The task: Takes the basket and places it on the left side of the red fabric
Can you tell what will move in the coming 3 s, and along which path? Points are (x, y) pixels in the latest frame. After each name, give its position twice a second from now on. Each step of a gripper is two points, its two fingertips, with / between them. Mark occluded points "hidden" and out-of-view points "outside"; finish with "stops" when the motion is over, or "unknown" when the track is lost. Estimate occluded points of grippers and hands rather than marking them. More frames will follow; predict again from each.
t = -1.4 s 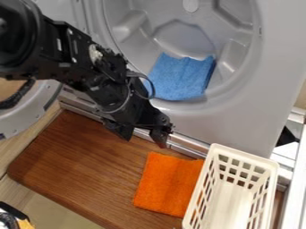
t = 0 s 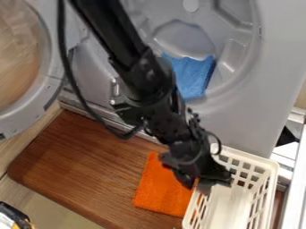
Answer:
white plastic basket: (232, 197) (235, 197) (234, 186) (194, 170) (135, 161) (114, 157) (105, 154)
black robot gripper: (189, 188)/(205, 194) (195, 189)/(208, 195) (193, 178)/(206, 184) (158, 161)/(168, 166) (108, 152)/(114, 156) (87, 151)/(95, 156) (74, 149)/(94, 156)

